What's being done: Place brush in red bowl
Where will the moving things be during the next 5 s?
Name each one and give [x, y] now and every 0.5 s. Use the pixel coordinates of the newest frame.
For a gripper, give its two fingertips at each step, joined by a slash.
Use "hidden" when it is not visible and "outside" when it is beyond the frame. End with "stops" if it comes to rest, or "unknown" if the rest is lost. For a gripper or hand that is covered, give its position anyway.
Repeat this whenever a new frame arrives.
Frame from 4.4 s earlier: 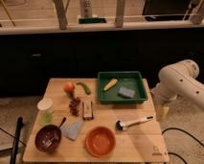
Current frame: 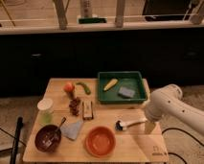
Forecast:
robot's right gripper: [147, 134]/[143, 112] [146, 136]/[142, 114] [144, 137]/[141, 116] [143, 138]/[140, 117] [143, 137]/[138, 116] [143, 136]/[137, 116] [142, 130]/[139, 121] [142, 126]/[141, 125] [141, 126]/[140, 125] [141, 121]/[141, 120] [142, 123]/[141, 122]

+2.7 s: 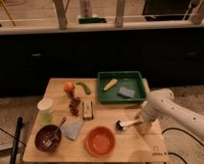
white dish brush with black bristles: [133, 123] [133, 123] [133, 123] [132, 123] [132, 122] [131, 123] [130, 125] [128, 127] [125, 129] [123, 130] [124, 126]
red bowl: [100, 141] [100, 141] [100, 141] [100, 141] [100, 141] [100, 141] [100, 142] [99, 142] [97, 144] [93, 146] [94, 146]
robot's right gripper: [143, 134]/[138, 118] [142, 127]/[140, 123] [141, 127]/[140, 126] [141, 124]/[141, 123] [141, 120]/[141, 119] [142, 123]/[141, 122] [140, 124]/[140, 123] [138, 125]/[138, 124] [136, 127]/[135, 126] [132, 129]/[132, 127] [136, 124]/[135, 123]

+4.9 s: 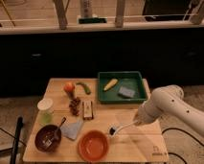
white dish brush with black bristles: [126, 126] [119, 127] [108, 131] [98, 138] [95, 141] [92, 143] [91, 144] [91, 143] [98, 139] [108, 135] [109, 134]
red bowl: [94, 146] [94, 146] [94, 146] [94, 146] [94, 146] [94, 146] [94, 146] [94, 146] [94, 145] [95, 143] [96, 141]
robot's right gripper: [136, 125]/[135, 123] [130, 124]/[129, 123] [117, 126]/[116, 125] [107, 132]/[106, 131] [104, 136]/[103, 135] [102, 139]/[101, 138] [100, 140]/[99, 139] [103, 144]/[97, 133] [108, 148]/[95, 127] [108, 147]/[95, 125] [108, 147]/[95, 125]

